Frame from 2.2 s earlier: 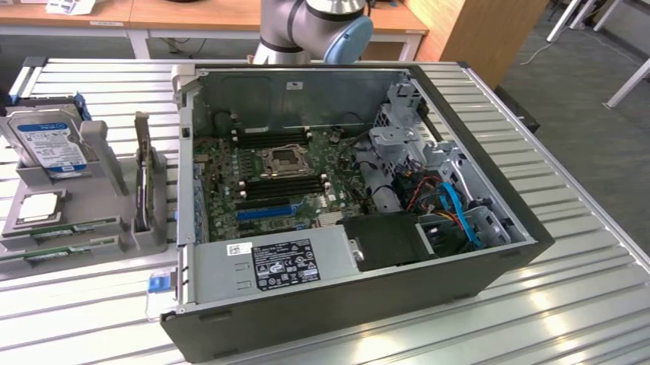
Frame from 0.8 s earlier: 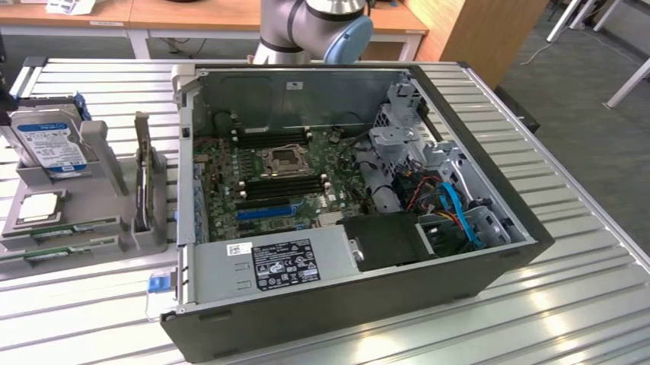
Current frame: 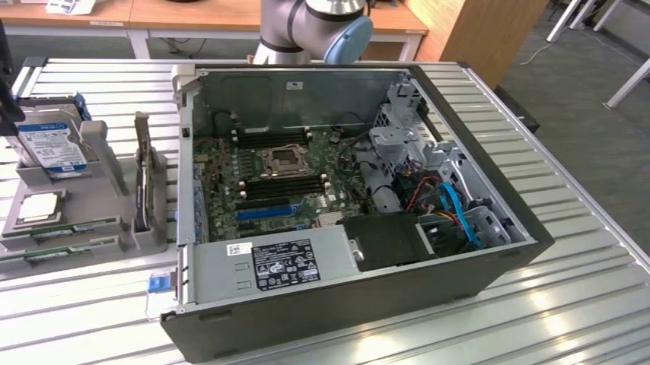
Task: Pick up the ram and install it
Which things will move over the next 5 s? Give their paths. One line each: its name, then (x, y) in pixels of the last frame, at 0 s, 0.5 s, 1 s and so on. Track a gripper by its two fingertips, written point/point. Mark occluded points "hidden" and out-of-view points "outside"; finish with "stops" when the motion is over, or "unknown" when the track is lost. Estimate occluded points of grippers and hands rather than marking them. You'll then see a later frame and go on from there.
gripper: (17, 121)/(11, 133) (21, 127)/(15, 139) (24, 133)/(19, 145) (28, 138)/(23, 150) (32, 144)/(27, 156) (35, 149)/(30, 161) (38, 155)/(34, 166) (42, 160)/(37, 171) (45, 164)/(41, 176) (48, 169)/(44, 181) (51, 174)/(47, 185)

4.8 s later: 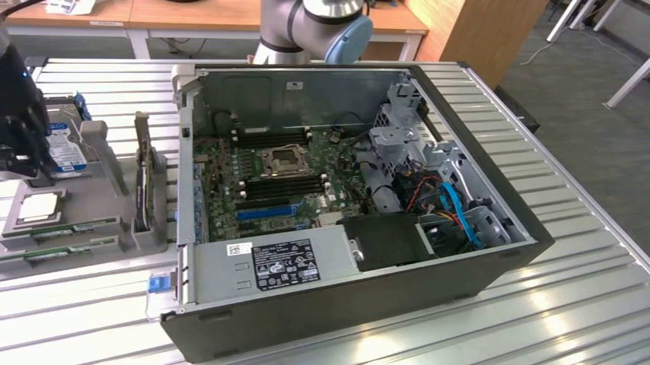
gripper: (50, 172)/(46, 183) (53, 176)/(49, 188) (55, 181)/(52, 192) (56, 182)/(52, 193) (56, 183)/(52, 194) (54, 187)/(51, 199) (52, 192)/(49, 204) (50, 198)/(46, 210) (46, 209)/(42, 222) stops

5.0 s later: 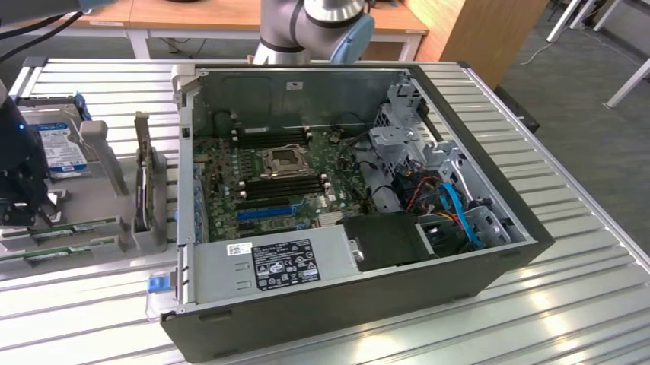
gripper: (47, 213)/(43, 226) (50, 217)/(46, 230) (53, 221)/(49, 234) (53, 222)/(49, 235) (53, 224)/(49, 237) (52, 225)/(48, 238) (53, 226)/(50, 239) (56, 230)/(52, 243) stops

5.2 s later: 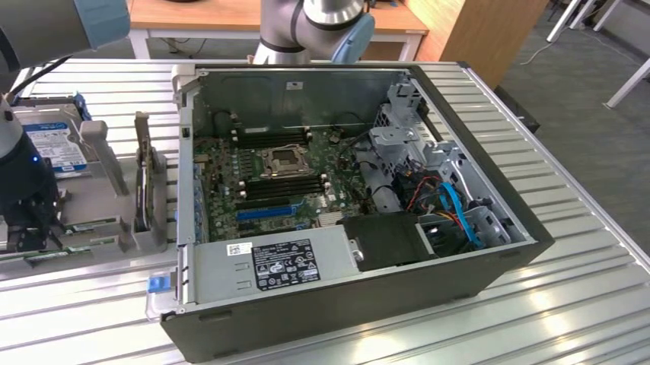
gripper: (56, 234)/(52, 248) (58, 237)/(54, 250) (60, 240)/(56, 253) (60, 240)/(56, 253) (60, 240)/(57, 253) (60, 240)/(57, 253) (61, 240)/(58, 253) (65, 240)/(62, 252) (70, 239)/(68, 252) stops

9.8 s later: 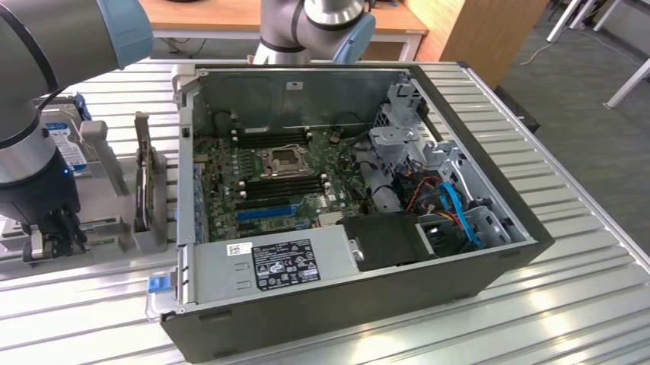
green RAM stick: (57, 250) (57, 250) (57, 250) (57, 250) (56, 250) (56, 250) (54, 247) (51, 242) (48, 238) (45, 233) (40, 227)
gripper: (77, 244)/(75, 251) (77, 244)/(75, 251) (76, 246)/(76, 248) (76, 247)/(76, 248) (76, 247)/(76, 248) (74, 244)/(74, 245) (71, 240)/(71, 241) (68, 235)/(67, 237) (64, 230)/(63, 231) (59, 224)/(59, 225) (55, 218)/(55, 219)

